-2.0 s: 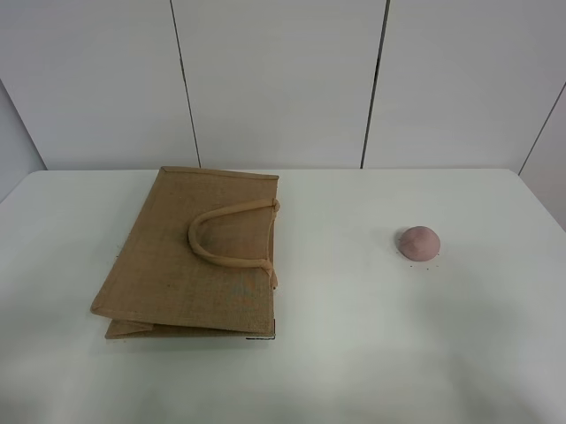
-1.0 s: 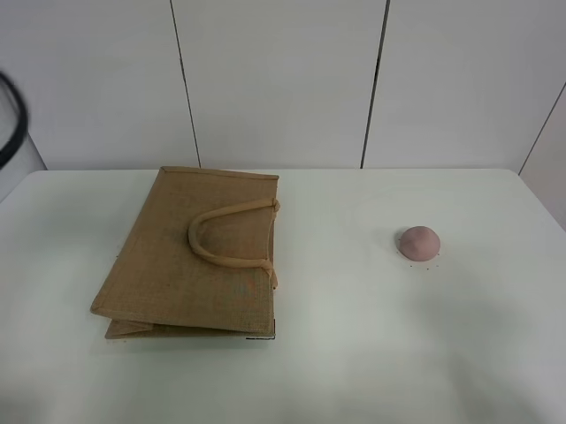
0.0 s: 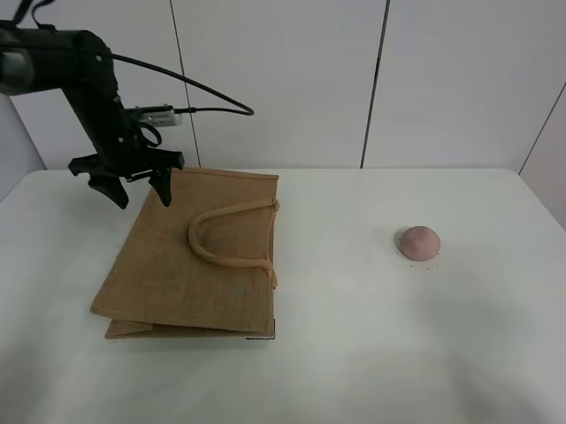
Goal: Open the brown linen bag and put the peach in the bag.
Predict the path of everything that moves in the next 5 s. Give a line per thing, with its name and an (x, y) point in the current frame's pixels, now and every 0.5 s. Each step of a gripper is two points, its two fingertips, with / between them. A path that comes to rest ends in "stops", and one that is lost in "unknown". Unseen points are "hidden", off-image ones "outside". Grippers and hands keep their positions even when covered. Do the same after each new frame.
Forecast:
brown linen bag: (196, 254) (196, 254) (197, 256) (197, 256) (196, 248) (196, 229) (209, 217) (218, 214) stops
left gripper: (123, 208)/(167, 206) (170, 223)/(210, 221) (179, 247)/(216, 246) (183, 240)/(203, 241) (177, 194)/(187, 197) (155, 90)/(167, 93) (143, 38)/(155, 41) (141, 34)/(152, 36) stops
right gripper: outside outside outside outside outside outside outside outside (455, 216)/(518, 217) (409, 233)/(463, 230) (396, 247)/(447, 246)

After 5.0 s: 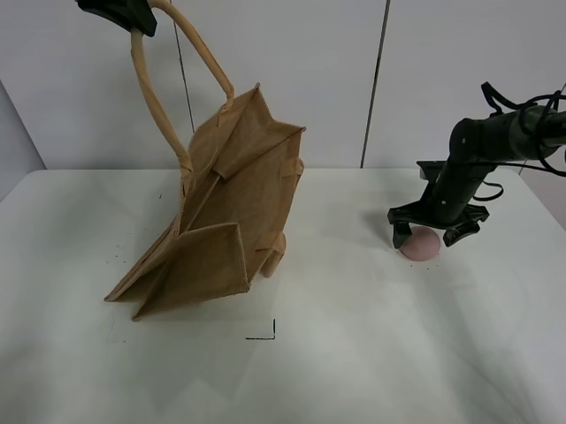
pink peach: (419, 243) (422, 241) (438, 181) (388, 128) (282, 153) (228, 191) (219, 206) (210, 220) stops
right gripper: (396, 247)/(447, 246) (416, 251)/(437, 240) (433, 193)/(454, 179) (380, 143)/(400, 126) (275, 170)/(290, 151) (230, 202)/(250, 184) (244, 203)/(277, 183) (258, 203)/(305, 183) (321, 202)/(371, 186) (409, 189)/(464, 186) (444, 203)/(503, 202)

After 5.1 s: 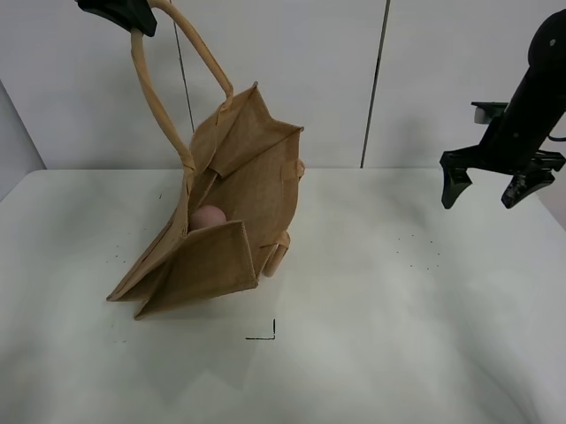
brown linen bag: (220, 213) (220, 213) (220, 213) (220, 213) (220, 213) (224, 221) (231, 236) (238, 250) (241, 256) stops
left gripper: (141, 34)/(152, 36) (141, 34)/(152, 36) (141, 34)/(152, 36) (138, 34)/(150, 36) (136, 34)/(148, 36) (152, 68)/(166, 69) (179, 125)/(196, 125) (207, 182)/(226, 180) (188, 197)/(217, 197) (135, 182)/(175, 183) (81, 175)/(125, 173)
right gripper: (447, 208)/(508, 208) (504, 323)/(544, 326) (538, 391)/(564, 397) outside outside outside outside outside outside outside outside

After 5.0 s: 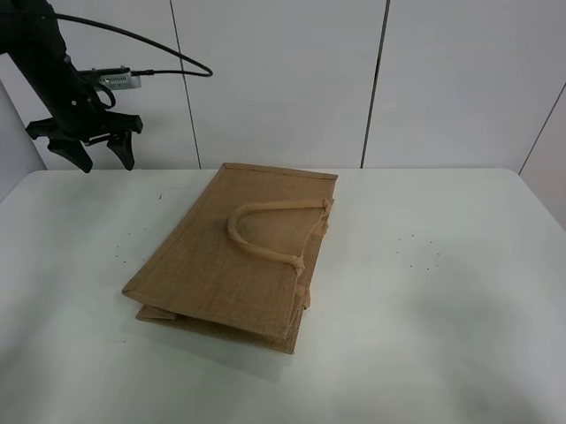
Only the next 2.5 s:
left gripper: (88, 172)/(130, 170) (5, 208)/(65, 205) outside outside outside outside

